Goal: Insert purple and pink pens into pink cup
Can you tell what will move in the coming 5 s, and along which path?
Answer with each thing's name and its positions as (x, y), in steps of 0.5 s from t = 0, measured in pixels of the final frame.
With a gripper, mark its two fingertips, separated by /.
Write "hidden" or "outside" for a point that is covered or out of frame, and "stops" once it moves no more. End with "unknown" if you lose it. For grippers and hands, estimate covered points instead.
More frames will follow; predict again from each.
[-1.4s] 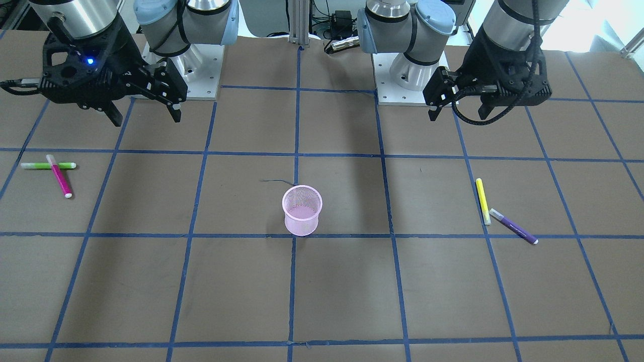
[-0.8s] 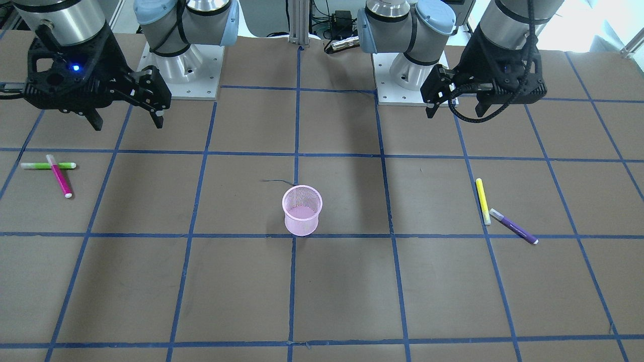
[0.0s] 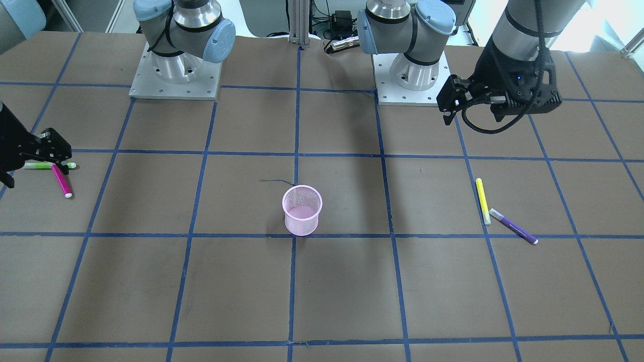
pink pen: (59, 176) (59, 176) (59, 176) (60, 179) (61, 190) (62, 201) (136, 203) (267, 198) (294, 199) (314, 201) (311, 205)
purple pen: (514, 226) (514, 226) (514, 226) (514, 226) (514, 226) (514, 226) (514, 226) (514, 226) (515, 226) (515, 227) (506, 238)
robot's left gripper: (491, 119)/(446, 122) (517, 144)/(471, 151) (535, 160)/(493, 171) (550, 172)/(512, 186) (557, 193)/(525, 209) (557, 206)/(532, 226) (551, 220)/(531, 242) (543, 224)/(525, 244) (535, 230)/(524, 242) (532, 236)/(528, 240) (560, 244)/(556, 248)
robot's right gripper: (70, 174)/(19, 186) (70, 183)/(28, 199) (77, 185)/(43, 201) (76, 184)/(52, 195) (59, 190)/(52, 193) (56, 211)/(48, 215) (180, 217)/(171, 221) (296, 197)/(289, 201) (321, 199)/(314, 203) (326, 203)/(319, 207) (326, 204)/(317, 210)

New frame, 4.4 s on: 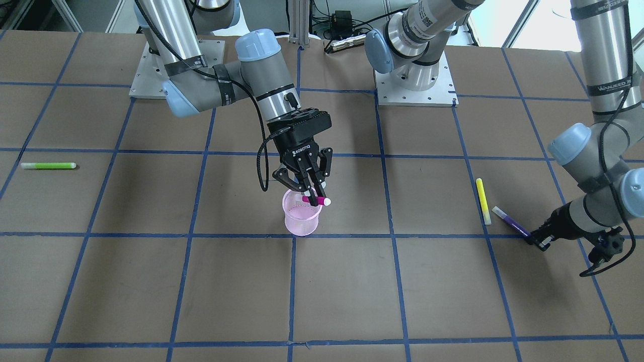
pink pen: (315, 200) (312, 204) (308, 207) (306, 210) (305, 210) stops
purple pen: (516, 225) (508, 236) (500, 246) (439, 249) (363, 237) (328, 214) (309, 204) (306, 207) stops
robot's left gripper: (532, 235)/(527, 241) (551, 241)/(548, 245) (554, 262)/(549, 265) (448, 271)/(441, 275) (366, 249)/(359, 253) (322, 218)/(316, 222) (328, 211)/(323, 215) (327, 209)/(319, 215) (331, 197)/(298, 217) (378, 206)/(333, 213) (433, 182)/(389, 187)
robot's right gripper: (326, 202)/(319, 206) (325, 205)/(318, 209) (332, 200)/(303, 216) (287, 218)/(240, 238) (181, 197)/(121, 211) (173, 140)/(115, 150) (184, 133)/(129, 143) (184, 133)/(129, 143) (184, 133)/(128, 143) (184, 133)/(128, 143) (179, 133)/(122, 142)

